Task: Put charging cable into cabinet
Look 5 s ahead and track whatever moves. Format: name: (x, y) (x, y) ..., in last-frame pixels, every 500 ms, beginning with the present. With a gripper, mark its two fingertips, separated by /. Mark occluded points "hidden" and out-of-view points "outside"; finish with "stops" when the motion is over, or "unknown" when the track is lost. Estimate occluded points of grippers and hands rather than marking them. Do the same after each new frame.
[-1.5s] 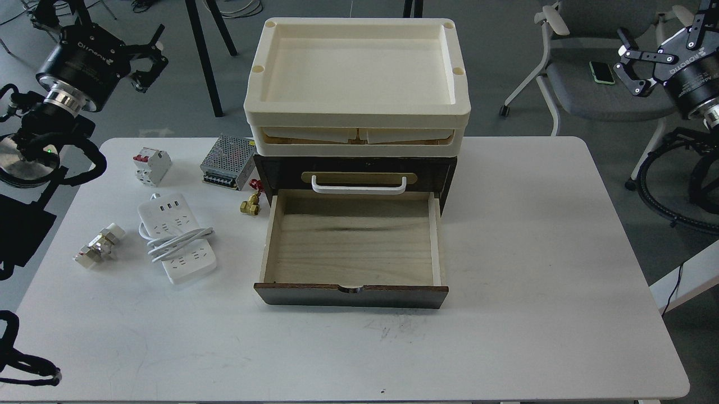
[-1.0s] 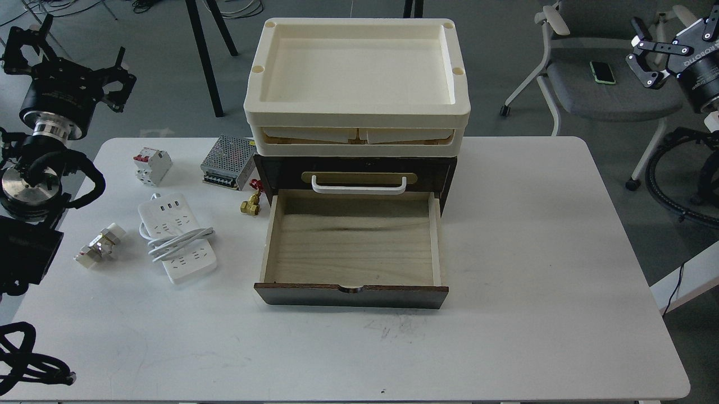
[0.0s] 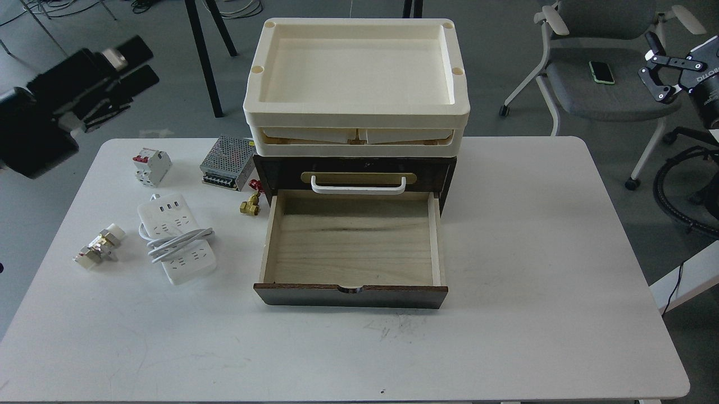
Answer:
white power strip with wrapped cable: (176, 238) (176, 238) (176, 238) (177, 238) (180, 240) (223, 252) (286, 248) (325, 236) (346, 232) (360, 249) (372, 258)
robot's left gripper: (130, 31)/(146, 64) (213, 245)/(180, 226) (205, 238)/(175, 223) (197, 235)/(182, 227) (193, 231)/(193, 231) (200, 220)/(200, 220) (317, 196)/(317, 196) (322, 209)/(322, 209) (340, 209)/(340, 209) (357, 222)/(352, 225) (370, 234)/(352, 243)
robot's right gripper: outside/(653, 31) outside/(663, 40) outside/(659, 50) outside/(663, 54) outside/(666, 59) outside/(676, 62) outside/(676, 66) outside/(675, 75) outside/(676, 81) stops

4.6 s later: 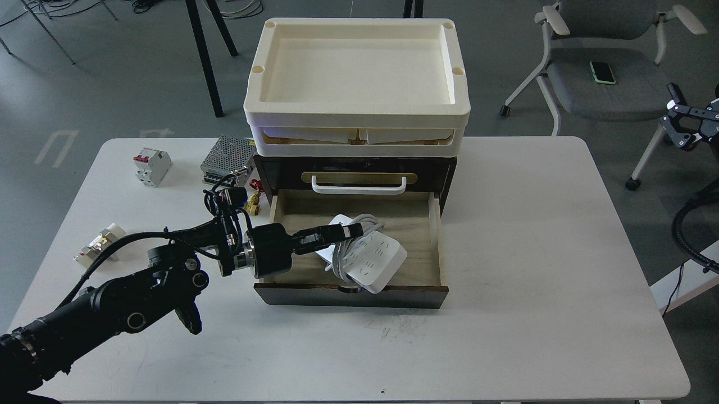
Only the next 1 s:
white power strip with wrapped cable: (363, 254) (373, 258) (378, 257)
robot's left gripper: (360, 228)/(353, 232) (368, 230)/(350, 239) (237, 172)/(232, 201)

